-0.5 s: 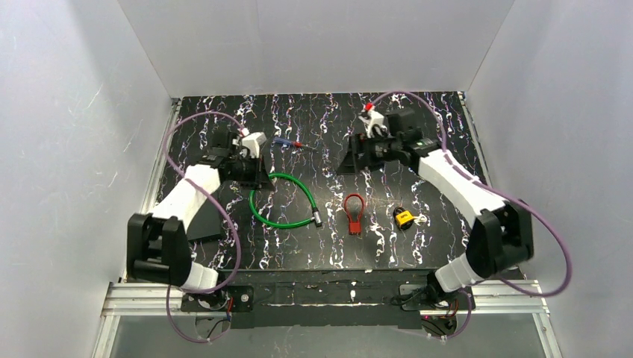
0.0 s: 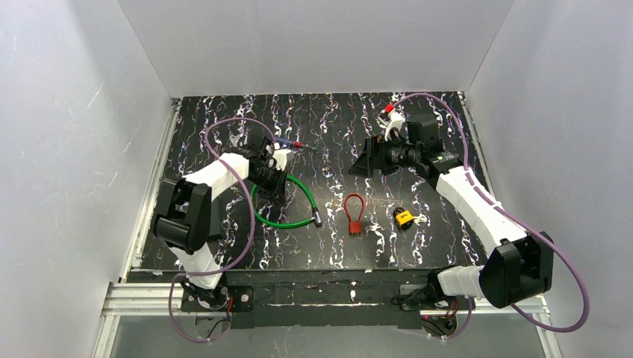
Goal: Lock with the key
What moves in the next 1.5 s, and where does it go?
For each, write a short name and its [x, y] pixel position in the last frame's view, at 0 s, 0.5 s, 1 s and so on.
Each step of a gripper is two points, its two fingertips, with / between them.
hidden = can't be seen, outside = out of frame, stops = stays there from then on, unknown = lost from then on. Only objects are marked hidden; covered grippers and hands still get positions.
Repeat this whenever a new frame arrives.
left gripper: [277, 203]/[285, 203] [279, 202]/[288, 201] [277, 177]/[284, 175] [228, 157]/[236, 154]
right gripper: [348, 171]/[353, 176] [350, 172]/[355, 176] [360, 161]/[366, 165] [389, 152]/[394, 156]

